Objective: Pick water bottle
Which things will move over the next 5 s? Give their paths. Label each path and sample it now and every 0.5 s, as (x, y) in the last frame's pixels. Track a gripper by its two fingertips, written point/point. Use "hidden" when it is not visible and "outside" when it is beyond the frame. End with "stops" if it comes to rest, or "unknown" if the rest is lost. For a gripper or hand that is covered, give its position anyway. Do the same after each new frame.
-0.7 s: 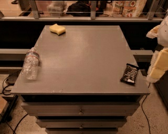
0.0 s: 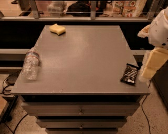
robot gripper: (143, 80)/(139, 35) (124, 79)/(116, 34) (111, 77)/(99, 34) (102, 75)/(88, 33) (94, 71)/(79, 31) (73, 65)/(51, 34) (62, 65)/(37, 39) (54, 67)/(29, 43) (50, 69)/(25, 46) (47, 70)/(24, 48) (46, 72)/(26, 51)

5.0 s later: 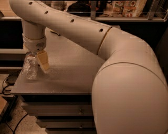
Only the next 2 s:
clear plastic water bottle: (31, 65) (28, 68) (28, 68) (31, 59) (37, 38)
robot gripper: (46, 72)/(26, 51) (43, 71)/(29, 58) (41, 69)/(32, 58) (44, 62)/(37, 51) (52, 44)/(47, 32)

